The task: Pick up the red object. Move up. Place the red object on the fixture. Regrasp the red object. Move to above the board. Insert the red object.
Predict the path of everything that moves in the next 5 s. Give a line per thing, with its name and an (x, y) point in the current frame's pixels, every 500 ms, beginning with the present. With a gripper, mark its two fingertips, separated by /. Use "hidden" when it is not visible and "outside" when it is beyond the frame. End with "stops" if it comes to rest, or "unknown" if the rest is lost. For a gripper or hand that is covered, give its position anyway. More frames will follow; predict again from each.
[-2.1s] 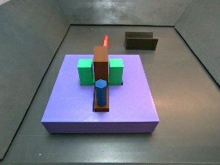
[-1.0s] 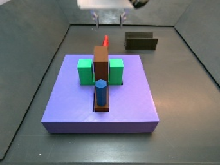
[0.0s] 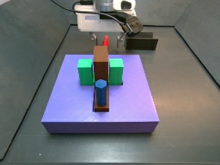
red stepped peg: (106, 42) (105, 41) (105, 41) (105, 40) (104, 40) (105, 36) (109, 27) (116, 18) (125, 17) (133, 22) (138, 28)
gripper: (117, 47)/(97, 47) (116, 49)/(96, 49) (110, 49)/(101, 49) (110, 48)/(101, 47) (107, 47)/(98, 47) (107, 39)/(98, 39) (110, 32)/(100, 32) (122, 19)/(112, 18) (131, 16)/(120, 15) (138, 24)/(128, 23) (144, 29)/(134, 29)

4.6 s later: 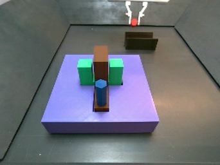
red stepped peg: (134, 23) (139, 29) (143, 33) (145, 33) (146, 35) stops
gripper: (140, 25)/(129, 24) (145, 31)/(135, 31) (149, 31)/(139, 32) (152, 33)/(141, 34) (152, 34)/(142, 34) (165, 28)/(142, 28) (167, 20)/(144, 17) (169, 18)/(146, 18) (168, 17)/(145, 18) (163, 16)/(140, 19) (160, 24)/(137, 26)

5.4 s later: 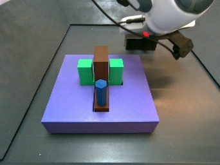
red stepped peg: (146, 35) hidden (146, 35) (146, 35) hidden (146, 35) hidden hidden hidden (149, 31) hidden
gripper: (157, 29)/(135, 31) (154, 33)/(133, 35) (155, 33)/(133, 36) (154, 34)/(133, 36) (156, 36)/(134, 38) (156, 36)/(134, 37) (149, 36)/(140, 37) (149, 37)/(139, 38) (150, 36)/(140, 36) (156, 25)/(146, 26) outside

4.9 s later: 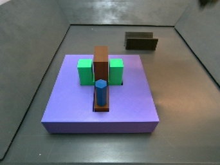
red stepped peg: hidden hidden hidden hidden hidden hidden (108, 11) (106, 21) (104, 31) (103, 39) (102, 43)
gripper: outside outside outside outside outside outside (118, 3)/(100, 2) (113, 21)/(98, 21) (111, 26)/(96, 26) (110, 32)/(95, 32) (108, 35)/(93, 35)

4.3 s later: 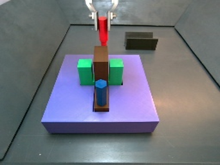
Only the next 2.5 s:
red stepped peg: (103, 38) (103, 42) (102, 46) (101, 50) (102, 53) (103, 55)
gripper: (110, 29)/(95, 29) (109, 35)/(94, 34) (107, 37)/(92, 37) (108, 42)/(93, 42) (108, 46)/(94, 46) (111, 51)/(97, 51)

